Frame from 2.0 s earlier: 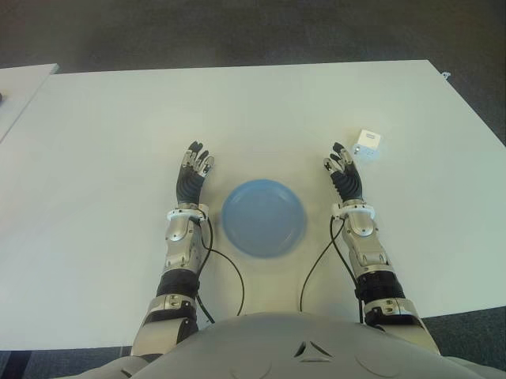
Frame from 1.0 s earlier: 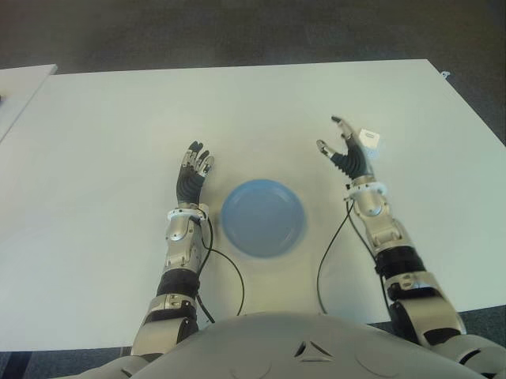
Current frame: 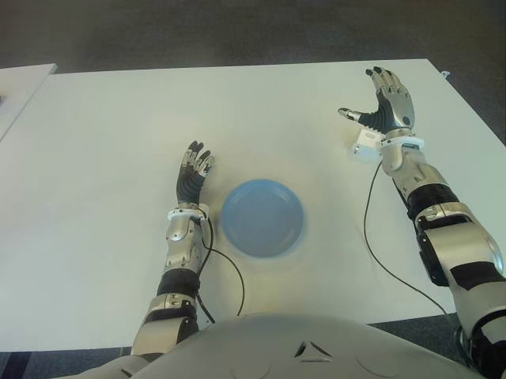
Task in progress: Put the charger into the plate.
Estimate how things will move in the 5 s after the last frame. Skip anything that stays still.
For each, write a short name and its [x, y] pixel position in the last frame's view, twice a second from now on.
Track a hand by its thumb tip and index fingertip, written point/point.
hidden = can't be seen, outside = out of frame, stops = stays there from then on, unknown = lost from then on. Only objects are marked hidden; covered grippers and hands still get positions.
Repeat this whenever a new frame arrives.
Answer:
white charger: [367, 145] [367, 145] [367, 145] [364, 145] [358, 148] [349, 151] [343, 159] [338, 168] [334, 174] stops
right robot hand: [338, 111]/[366, 71] [349, 118]/[376, 84] [347, 141]/[372, 114] [343, 149]/[367, 126] [339, 158]/[362, 133] [332, 163]/[352, 136] [329, 174]/[344, 144] [326, 187]/[337, 153] [325, 194]/[334, 157] [325, 193]/[337, 156] [326, 189]/[341, 153]

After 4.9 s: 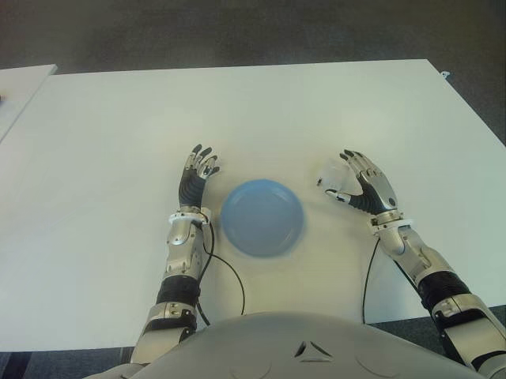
left robot hand: [213, 159]/[200, 145] [215, 160]/[203, 145] [217, 159]/[207, 146] [217, 160]/[208, 147] [217, 161]/[209, 148] [217, 161]/[210, 148] [217, 161]/[210, 148] [218, 161]/[211, 149] stops
right robot hand: [326, 191]/[340, 155] [329, 182]/[344, 145] [327, 174]/[344, 142] [324, 173]/[339, 144] [321, 171]/[333, 145] [318, 169]/[328, 147] [318, 171]/[327, 148] [322, 177]/[331, 151] [327, 183]/[334, 154] [331, 187]/[338, 156] [332, 189]/[339, 158]

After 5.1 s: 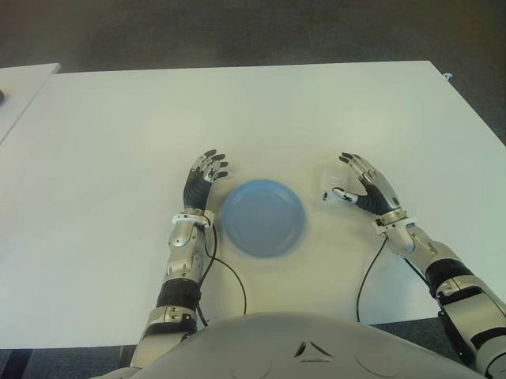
white charger: [335, 185] [335, 184] [334, 182] [334, 182] [333, 181] [333, 180] [332, 180] [325, 180] [304, 184] [299, 180] [299, 180]
blue plate: [263, 218] [263, 218] [263, 218] [263, 218] [263, 218] [263, 218] [263, 218] [262, 218] [259, 220] [254, 226] [254, 226]
right robot hand: [332, 189]/[339, 158] [328, 192]/[334, 161] [324, 194]/[329, 163] [323, 194]/[327, 164] [322, 193]/[325, 165] [321, 192]/[324, 164] [321, 191]/[322, 163] [320, 195]/[321, 163] [321, 202]/[320, 166] [322, 202]/[321, 166] [325, 200]/[322, 168]

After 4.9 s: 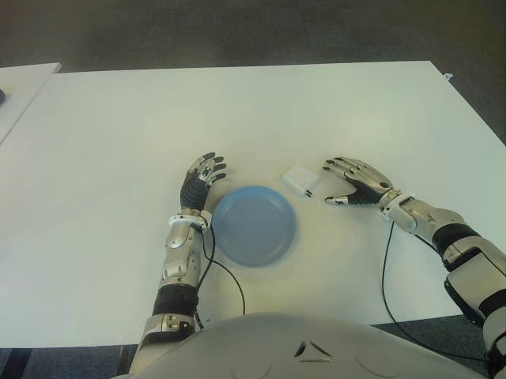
right robot hand: [325, 200]/[323, 167] [325, 202]/[322, 171] [319, 202]/[315, 170] [308, 195]/[310, 163] [305, 185]/[309, 156] [305, 176]/[311, 149] [306, 185]/[312, 160] [307, 186]/[312, 161] [308, 186]/[311, 160] [306, 185]/[308, 160] [298, 187]/[301, 161]

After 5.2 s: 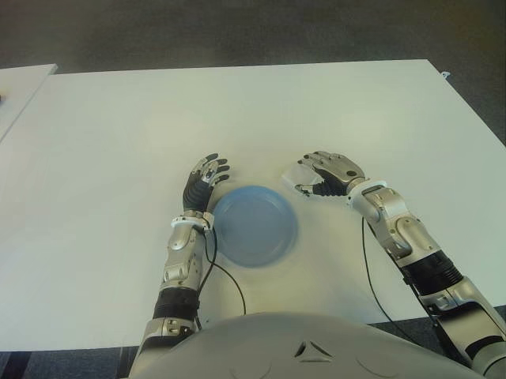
right robot hand: [296, 187]/[298, 162] [288, 190]/[292, 166] [285, 191]/[291, 167] [284, 190]/[291, 166] [284, 188]/[291, 163] [284, 186]/[292, 161] [284, 183]/[293, 158] [283, 181]/[294, 156] [284, 180]/[295, 156] [286, 182]/[297, 158] [289, 184]/[300, 161]

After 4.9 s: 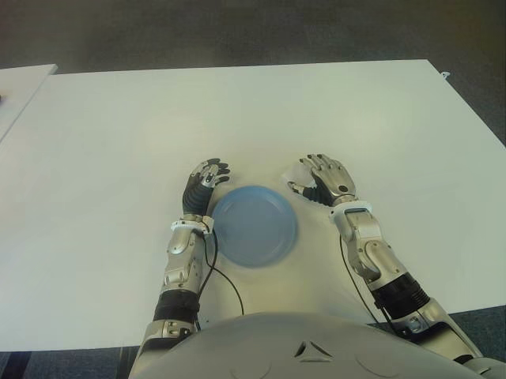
white charger: [299, 180] [299, 180] [297, 180] [295, 182] [293, 183] [292, 181] [293, 180] [293, 180] [294, 179] [297, 171] [300, 160]
right robot hand: [289, 183]/[300, 160] [290, 186]/[302, 164] [290, 189]/[303, 165] [287, 196]/[303, 167] [285, 198]/[303, 167] [285, 198]/[303, 165] [285, 197]/[305, 170] [286, 197]/[305, 170] [290, 196]/[307, 169] [294, 189]/[311, 159] [296, 179]/[315, 149]

